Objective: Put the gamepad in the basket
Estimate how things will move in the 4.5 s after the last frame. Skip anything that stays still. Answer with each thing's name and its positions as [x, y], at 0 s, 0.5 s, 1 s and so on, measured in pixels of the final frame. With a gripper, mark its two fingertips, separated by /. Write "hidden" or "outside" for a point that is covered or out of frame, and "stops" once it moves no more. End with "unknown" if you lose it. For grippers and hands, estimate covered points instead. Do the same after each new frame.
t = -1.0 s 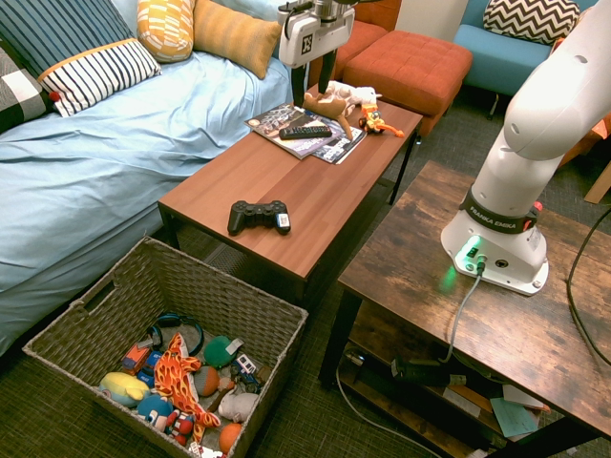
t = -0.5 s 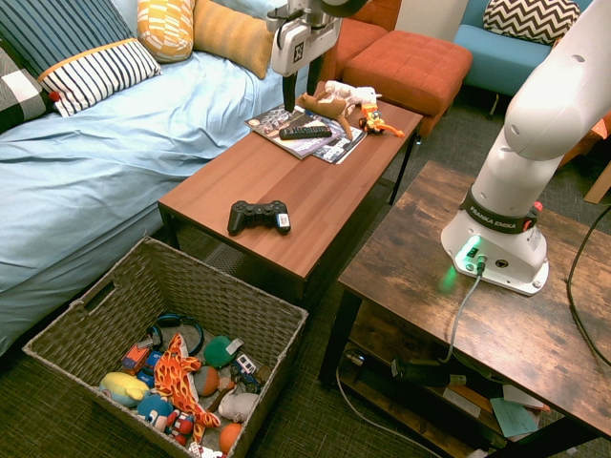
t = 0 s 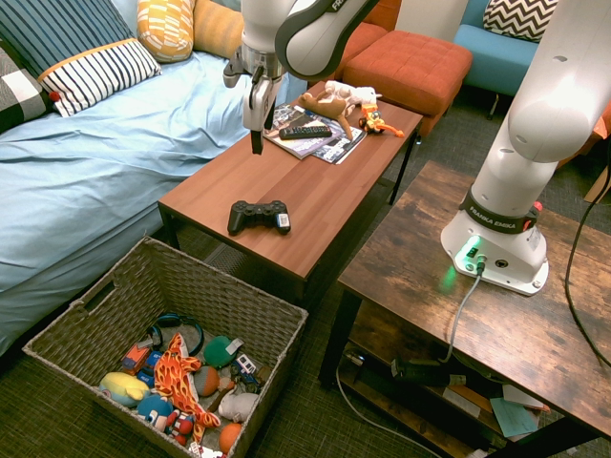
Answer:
black gamepad: [259, 216] [259, 216] [259, 216] [259, 216] [258, 215] [257, 212] [231, 212] [192, 215] [164, 275] [177, 294]
gripper: [269, 125]/[260, 147] [259, 159]/[256, 182] [249, 187]/[247, 208] [251, 198]/[250, 218] [251, 203]/[250, 224] [251, 203]/[249, 220] [244, 200]/[242, 214] [192, 202]/[187, 219] [158, 273]/[154, 293] [171, 288]/[167, 306]

